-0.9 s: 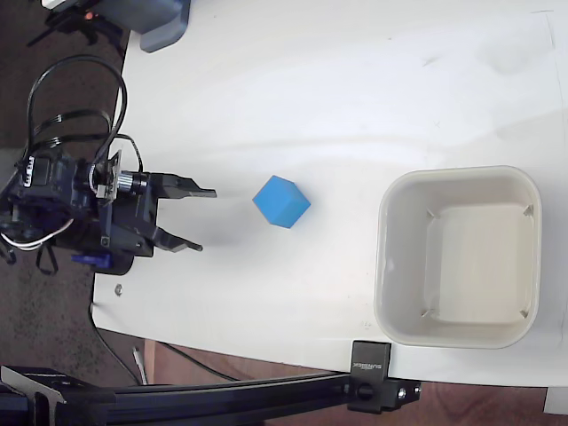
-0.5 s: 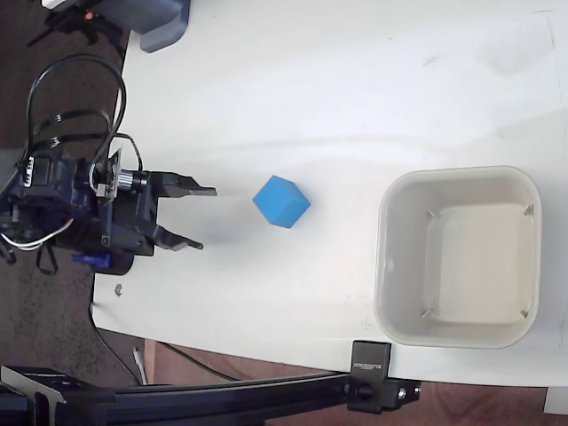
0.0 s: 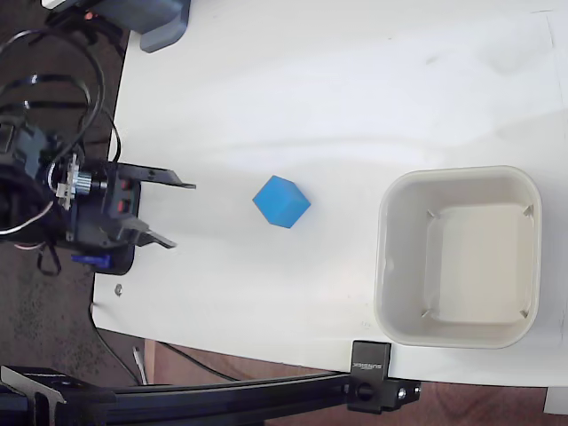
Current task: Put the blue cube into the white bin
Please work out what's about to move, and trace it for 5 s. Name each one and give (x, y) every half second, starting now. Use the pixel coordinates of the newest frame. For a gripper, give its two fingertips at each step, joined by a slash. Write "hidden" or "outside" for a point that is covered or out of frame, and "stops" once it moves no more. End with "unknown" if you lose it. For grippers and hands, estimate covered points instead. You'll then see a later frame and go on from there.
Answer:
blue cube: (281, 201) (281, 201) (281, 201) (281, 202) (280, 202) (282, 201) (284, 199) (282, 199) (276, 198) (318, 214) (392, 236)
black gripper: (195, 186)/(176, 245) (230, 163)/(195, 214) (256, 170)/(217, 214) (277, 178)/(239, 220) (285, 184)/(246, 224) (294, 178)/(258, 219) (299, 179)/(268, 218) (297, 187)/(270, 222) (292, 186)/(265, 221) (337, 193)/(312, 244) (408, 208)/(390, 267)

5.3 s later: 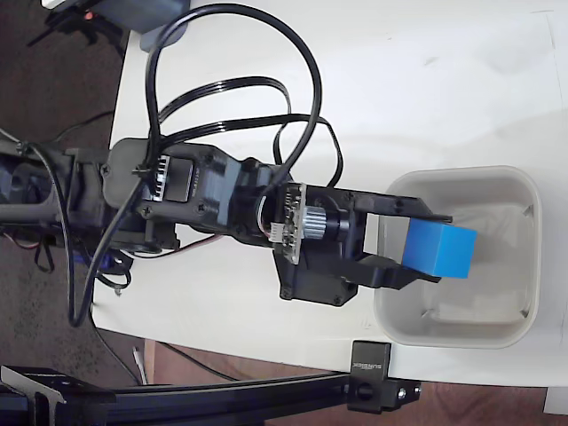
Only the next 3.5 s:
blue cube: (439, 248) (494, 282) stops
black gripper: (453, 218)/(439, 280) (422, 239)/(385, 316) (244, 193)/(213, 259) (209, 197)/(189, 252) (216, 195)/(200, 249) (217, 190)/(202, 244) stops

